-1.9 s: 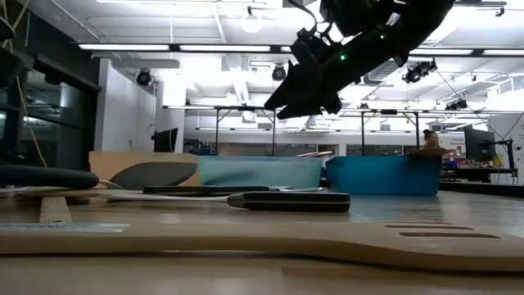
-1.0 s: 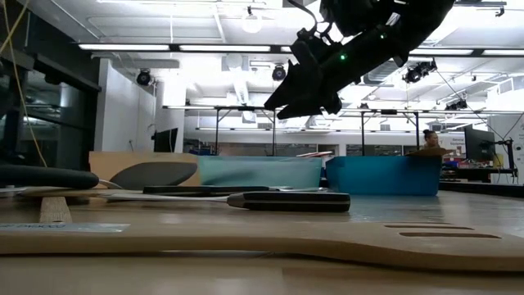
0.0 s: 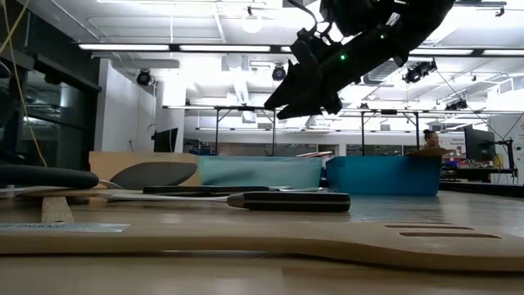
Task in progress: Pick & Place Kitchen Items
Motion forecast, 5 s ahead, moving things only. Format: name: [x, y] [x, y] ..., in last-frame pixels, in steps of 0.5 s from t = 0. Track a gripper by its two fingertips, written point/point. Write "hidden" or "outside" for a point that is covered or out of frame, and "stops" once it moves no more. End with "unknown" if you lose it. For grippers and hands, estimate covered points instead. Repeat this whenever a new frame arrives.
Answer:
slim black-handled knife: [7, 190] [18, 155] [53, 117] [122, 117] [157, 112] [156, 133] [146, 162] [141, 180] stops
robot's left gripper: outside outside [29, 121]/[35, 120] [111, 125]/[115, 125] [161, 106]/[164, 105] [152, 135]/[155, 136] [145, 160]/[148, 161] [143, 166]/[147, 167] [144, 167]/[150, 167] [146, 153]/[154, 153] [143, 131]/[150, 130]
robot's right gripper: [267, 106]/[279, 116] [267, 106]/[279, 117] [267, 106]/[279, 117] [267, 106]/[279, 117] [267, 106]/[279, 117] [267, 106]/[279, 117] [267, 106]/[279, 117] [267, 106]/[279, 117] [268, 108]/[280, 119] [268, 107]/[281, 119] [274, 114]/[288, 123]

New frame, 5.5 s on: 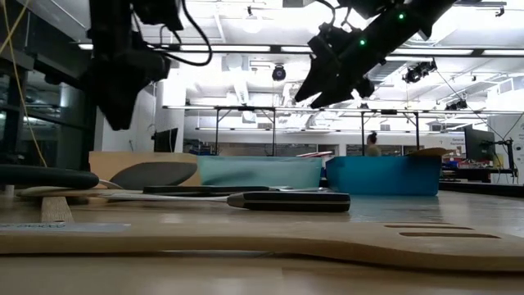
gray spatula with black handle: [92, 176] [92, 176] [92, 176] [91, 176] [93, 176] [94, 166] [105, 173] [108, 175] stops
robot's left gripper: [118, 127]/[125, 127] [101, 134]/[111, 131] [103, 164]/[115, 162] [93, 183]/[104, 184] [91, 183]/[94, 184] [99, 156]/[100, 157] [136, 126]/[136, 126] [142, 134]/[139, 133] [129, 170]/[126, 170] [131, 183]/[127, 184] [129, 187]/[128, 187]
robot's right gripper: [297, 100]/[311, 107] [303, 105]/[319, 111] [308, 111]/[323, 116] [309, 113]/[325, 117] [310, 113]/[325, 118] stops

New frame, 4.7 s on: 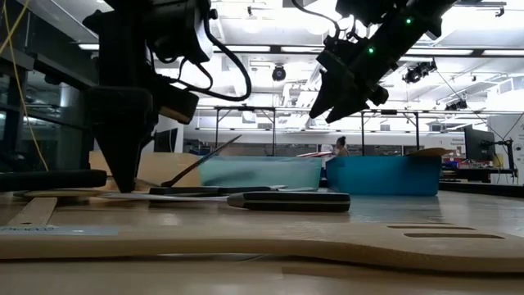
gray spatula with black handle: [108, 175] [111, 174] [121, 146] [192, 110] [252, 84] [261, 108] [258, 131] [251, 144] [250, 154] [252, 162] [252, 162]
robot's left gripper: [130, 186]/[126, 188] [129, 187]/[127, 187] [141, 155]/[140, 156] [204, 114]/[205, 115] [253, 91]/[255, 92] [263, 115]/[265, 116] [264, 135]/[267, 136] [249, 147]/[251, 147] [250, 155]/[254, 155] [245, 158]/[250, 159] [240, 155]/[245, 158]
robot's right gripper: [312, 116]/[327, 121] [312, 116]/[327, 121] [316, 119]/[330, 124] [320, 123]/[335, 127] [327, 101]/[342, 105] [346, 84]/[361, 90] [360, 92]/[377, 97] [359, 90]/[376, 95] stops

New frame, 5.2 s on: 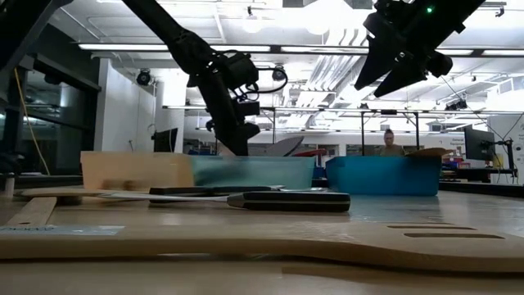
robot's left gripper: [238, 155]/[243, 158] [235, 156]/[240, 160] [239, 148]/[240, 149] [221, 165]/[221, 165] [220, 167]/[220, 167] [230, 146]/[230, 146] [214, 120]/[214, 120] [180, 91]/[180, 91] [167, 107]/[167, 107] [171, 102]/[171, 102] [171, 102]/[171, 102]
robot's right gripper: [357, 89]/[375, 95] [356, 88]/[375, 94] [356, 89]/[375, 95] [358, 90]/[376, 96] [358, 90]/[376, 96] [360, 93]/[378, 99] [354, 86]/[365, 96] [335, 86]/[333, 106] [310, 136]/[307, 150] [318, 184]/[313, 182] [320, 209]/[315, 203]

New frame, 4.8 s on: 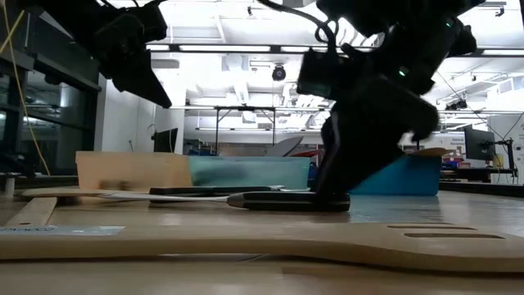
large black-handled knife: [233, 200] [233, 199] [243, 197] [272, 155] [267, 80] [255, 40] [240, 23] [230, 20] [228, 23] [227, 26] [223, 31]
robot's left gripper: [171, 102]/[171, 102] [171, 102]/[171, 102] [171, 102]/[171, 102] [169, 77]/[169, 77] [171, 72]/[171, 72] [185, 55]/[185, 54] [215, 39]/[223, 28] [226, 36]/[237, 22] [227, 30]/[237, 15] [230, 23]/[234, 18] [229, 29]/[233, 25]
robot's right gripper: [315, 200]/[312, 194] [325, 215]/[321, 210] [330, 211]/[328, 209] [339, 159]/[339, 158] [318, 93]/[321, 93] [287, 58]/[292, 60] [264, 39]/[269, 42] [244, 46]/[249, 48] [238, 49]/[243, 51] [231, 45]/[236, 48] [229, 48]/[238, 52]

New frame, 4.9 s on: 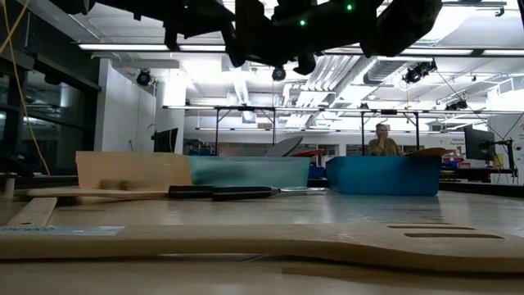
large black-handled knife: [227, 29] [210, 41] [182, 90] [161, 122] [153, 141] [149, 159] [145, 173] [143, 179] stops
robot's left gripper: [230, 26]/[234, 21] [216, 51]/[220, 49] [182, 101]/[186, 102] [155, 134]/[159, 135] [144, 150]/[147, 151] [138, 163]/[141, 166] [138, 159]/[143, 164] [156, 131]/[162, 132] [168, 113]/[171, 111] [170, 87]/[169, 79] [164, 66]/[151, 49]
robot's right gripper: [230, 48]/[235, 51] [238, 47]/[261, 54] [254, 60]/[276, 65] [249, 77]/[270, 84] [246, 86]/[265, 95] [249, 93]/[268, 100] [249, 93]/[268, 100] [259, 90]/[274, 100] [275, 69]/[277, 91] [285, 71]/[291, 97] [326, 83]/[328, 109]

